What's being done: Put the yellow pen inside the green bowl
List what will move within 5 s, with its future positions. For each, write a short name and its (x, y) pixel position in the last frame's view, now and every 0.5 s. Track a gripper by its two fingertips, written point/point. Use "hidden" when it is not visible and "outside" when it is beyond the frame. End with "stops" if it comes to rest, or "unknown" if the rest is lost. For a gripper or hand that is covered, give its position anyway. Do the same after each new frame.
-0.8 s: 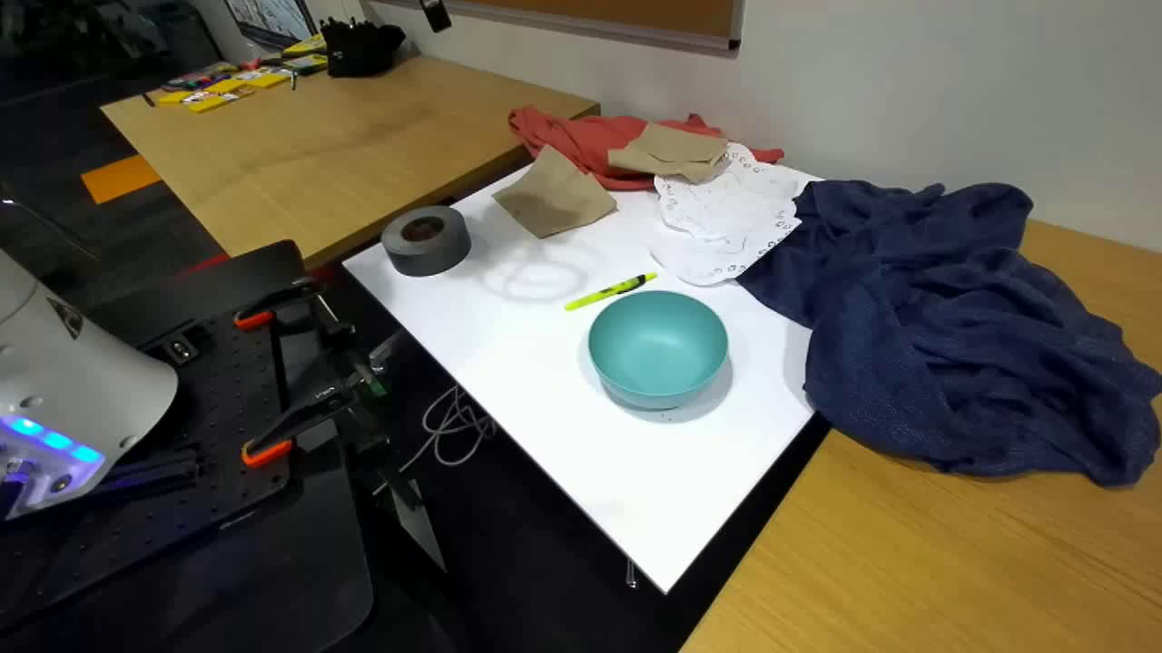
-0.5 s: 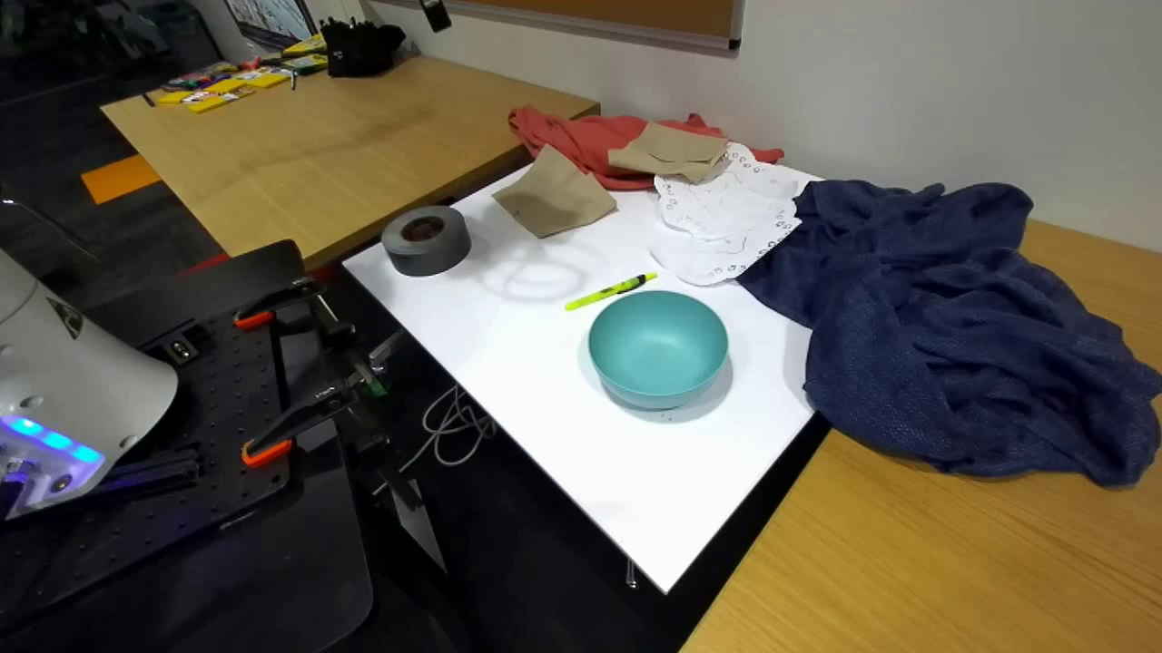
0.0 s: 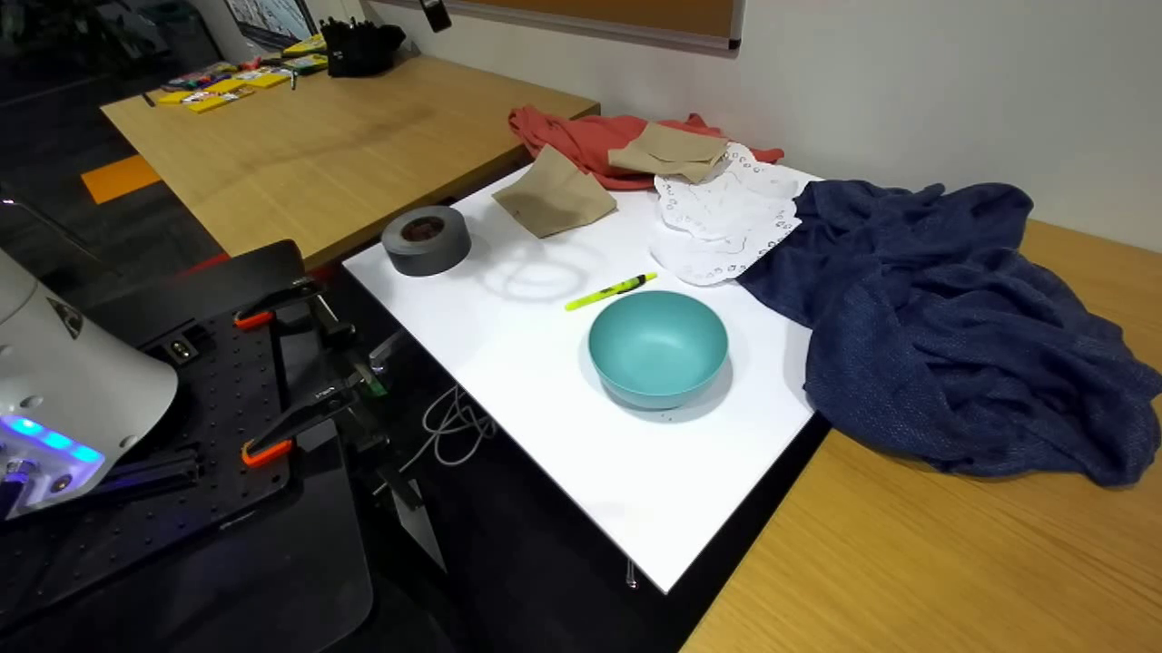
gripper: (445, 26)/(433, 8) (445, 26)/(433, 8) (463, 48)/(451, 26) (516, 115)/(495, 90) (568, 178)/(544, 149) (593, 235)/(572, 204) (605, 267)/(583, 233) (614, 269)/(591, 237) (623, 278)/(600, 247) (626, 291)/(602, 260) (631, 299)/(612, 275)

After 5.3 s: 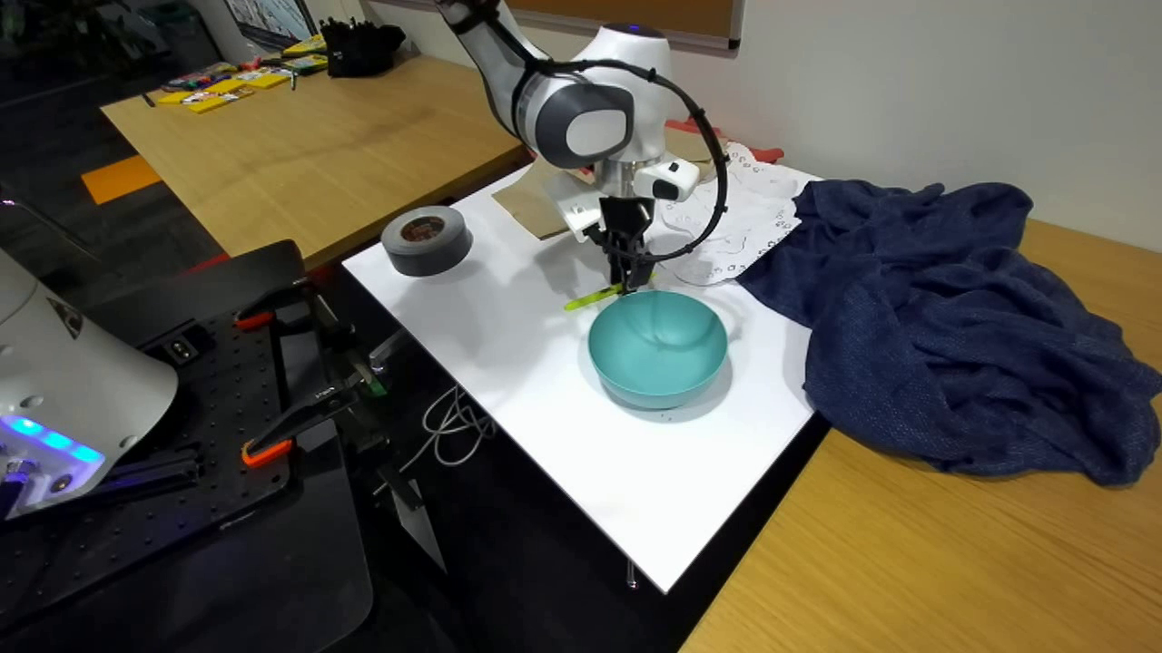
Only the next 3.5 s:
yellow pen: (610, 290) (613, 287) (630, 250) (664, 240) (678, 260) (685, 290) (674, 359) (677, 355)
gripper: (630, 298)/(618, 283) (630, 289)/(625, 283) (645, 248)/(641, 243) (678, 238)/(675, 232) (715, 257)/(714, 249) (704, 288)/(704, 280) (698, 310)/(700, 280) (679, 294)/(680, 250)

